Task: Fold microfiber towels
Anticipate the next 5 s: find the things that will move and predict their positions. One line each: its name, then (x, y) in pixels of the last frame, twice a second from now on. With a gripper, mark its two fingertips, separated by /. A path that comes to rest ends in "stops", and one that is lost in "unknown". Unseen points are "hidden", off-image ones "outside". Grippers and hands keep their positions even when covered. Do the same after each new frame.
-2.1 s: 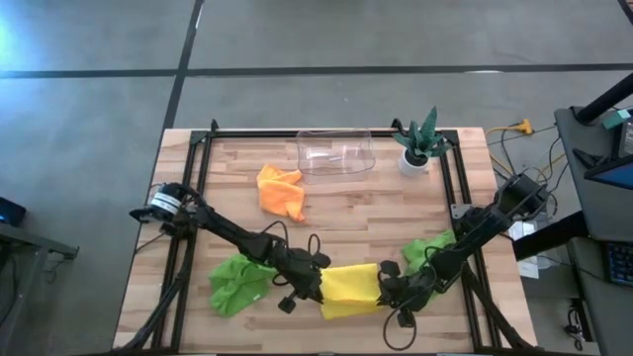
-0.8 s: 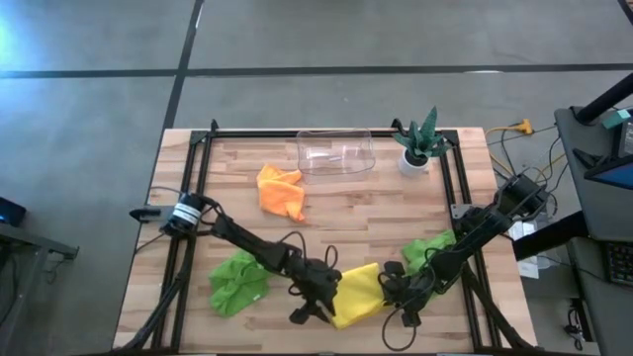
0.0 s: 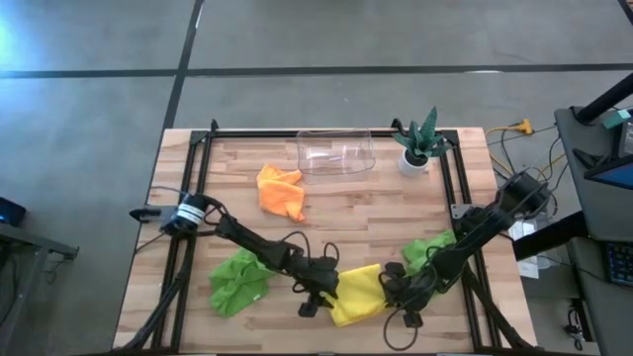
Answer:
yellow microfiber towel: (357, 295) (357, 294) (354, 290) (346, 277) (339, 255) (339, 255) (339, 254) (339, 247) (338, 240) stops
robot's left gripper: (337, 299)/(334, 307) (332, 295)/(329, 303) (333, 290)/(330, 298) (321, 275)/(317, 283) (319, 235)/(317, 243) (325, 232)/(322, 240) (326, 236)/(322, 243) (320, 245)/(317, 252) (331, 256)/(328, 264) (332, 220)/(329, 228) (324, 228)/(321, 235)
robot's right gripper: (385, 306)/(385, 306) (388, 306)/(386, 298) (368, 279)/(368, 272) (364, 264)/(364, 258) (356, 240)/(357, 234) (352, 245)/(354, 240) (353, 265)/(354, 262) (361, 263)/(363, 260) (355, 240)/(356, 237) (355, 246)/(357, 243) (358, 239)/(360, 236)

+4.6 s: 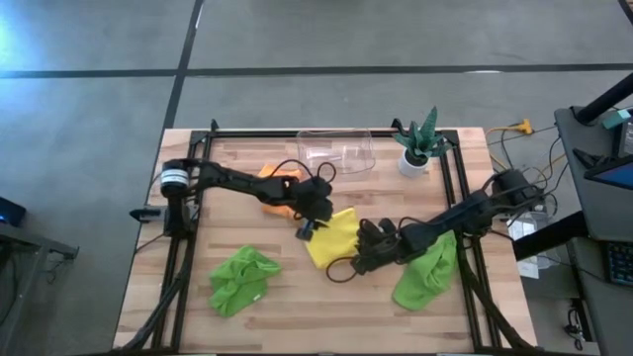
yellow microfiber towel: (335, 238) (336, 241) (344, 244) (346, 244) (346, 244) (346, 244) (346, 244) (346, 244) (346, 244) (347, 245) (343, 237)
robot's left gripper: (330, 218)/(328, 225) (323, 233)/(321, 240) (329, 243)/(327, 251) (324, 227)/(326, 231) (317, 223)/(320, 224) (325, 223)/(329, 223) (317, 224)/(322, 225) (319, 219)/(324, 221) (324, 223)/(328, 224) (328, 223)/(328, 223) (332, 210)/(332, 210)
robot's right gripper: (355, 245)/(358, 242) (358, 235)/(360, 232) (357, 224)/(359, 221) (370, 229)/(376, 228) (366, 228)/(376, 228) (363, 225)/(372, 225) (361, 224)/(370, 224) (361, 224)/(370, 224) (362, 224)/(370, 224) (366, 224)/(367, 224) (361, 219)/(361, 219)

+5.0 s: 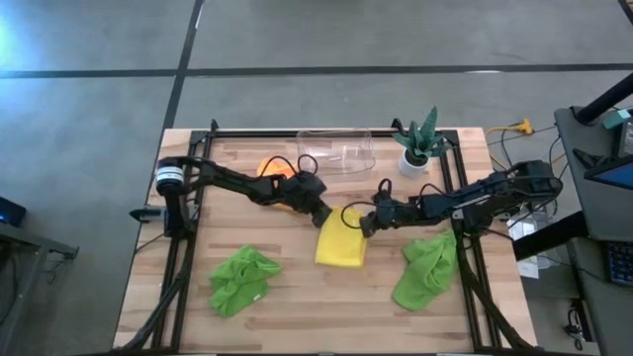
robot's left gripper: (332, 210)/(332, 210) (331, 209)/(331, 209) (330, 210)/(330, 210) (330, 210)/(330, 210) (330, 210)/(330, 210) (331, 210)/(331, 210) (331, 201)/(331, 201) (330, 202)/(330, 202) (327, 195)/(327, 196) (329, 206)/(328, 212) (344, 230)/(344, 230)

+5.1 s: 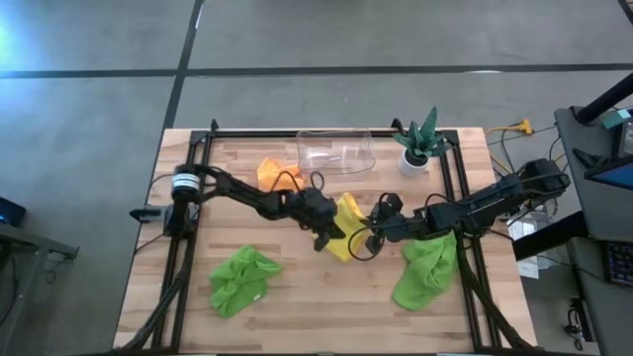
yellow microfiber towel: (340, 228) (340, 227) (339, 225) (339, 228) (339, 236) (338, 244) stops
robot's left gripper: (345, 235)/(346, 235) (346, 233)/(346, 233) (346, 231)/(346, 231) (341, 218)/(341, 218) (318, 205)/(318, 205) (315, 207)/(315, 207) (315, 207)/(315, 207) (327, 210)/(327, 210) (346, 241)/(346, 241) (330, 250)/(330, 250) (328, 247)/(328, 247)
robot's right gripper: (361, 219)/(361, 219) (357, 218)/(357, 218) (355, 219)/(355, 219) (354, 221)/(354, 221) (353, 228)/(353, 228) (343, 254)/(343, 254) (349, 257)/(349, 257) stops

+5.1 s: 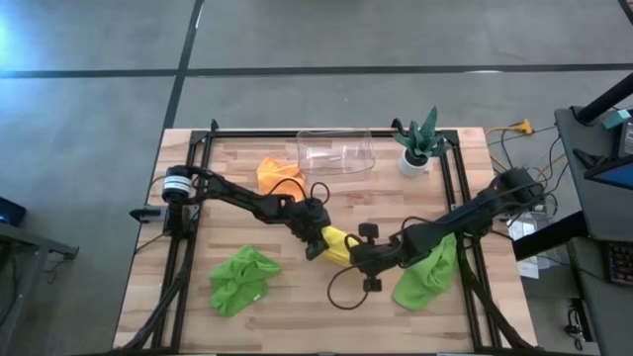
robot's left gripper: (328, 247)/(328, 247) (333, 242)/(333, 242) (332, 243)/(332, 243) (329, 243)/(328, 244) (326, 233)/(322, 243) (325, 226)/(321, 238) (316, 229)/(313, 239) (317, 227)/(316, 238) stops
robot's right gripper: (351, 262)/(351, 260) (345, 261)/(346, 259) (342, 254)/(347, 246) (349, 262)/(354, 253) (359, 265)/(364, 255) (344, 238)/(350, 231) (340, 229)/(346, 220) (342, 237)/(347, 229) (340, 242)/(345, 234) (344, 243)/(345, 241) (342, 241)/(342, 241)

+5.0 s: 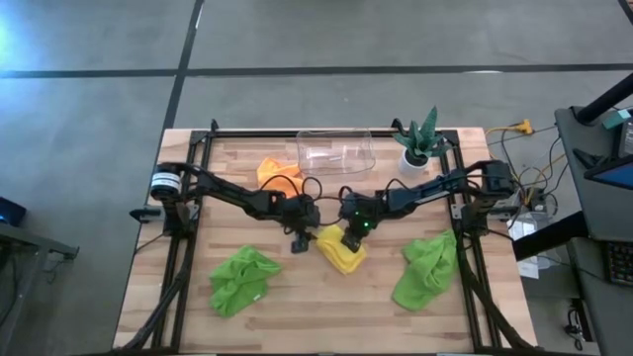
yellow microfiber towel: (341, 248) (335, 228) (328, 167) (318, 148) (315, 154) (315, 157) (315, 159) (315, 162) (317, 164) (319, 163) (322, 163)
robot's left gripper: (316, 225)/(316, 236) (311, 201)/(312, 212) (279, 165)/(285, 176) (273, 168)/(278, 180) (273, 169)/(278, 181) (274, 170)/(278, 181) (274, 170)/(279, 182) (274, 170)/(279, 182) (275, 170)/(279, 182) (277, 169)/(281, 181) (284, 173)/(288, 185)
robot's right gripper: (342, 241)/(342, 241) (340, 225)/(340, 225) (334, 157)/(334, 157) (319, 145)/(320, 145) (317, 152)/(318, 152) (314, 152)/(314, 152) (314, 147)/(314, 147) (318, 160)/(318, 160) (321, 163)/(322, 163) (319, 156)/(326, 155) (324, 154)/(328, 151)

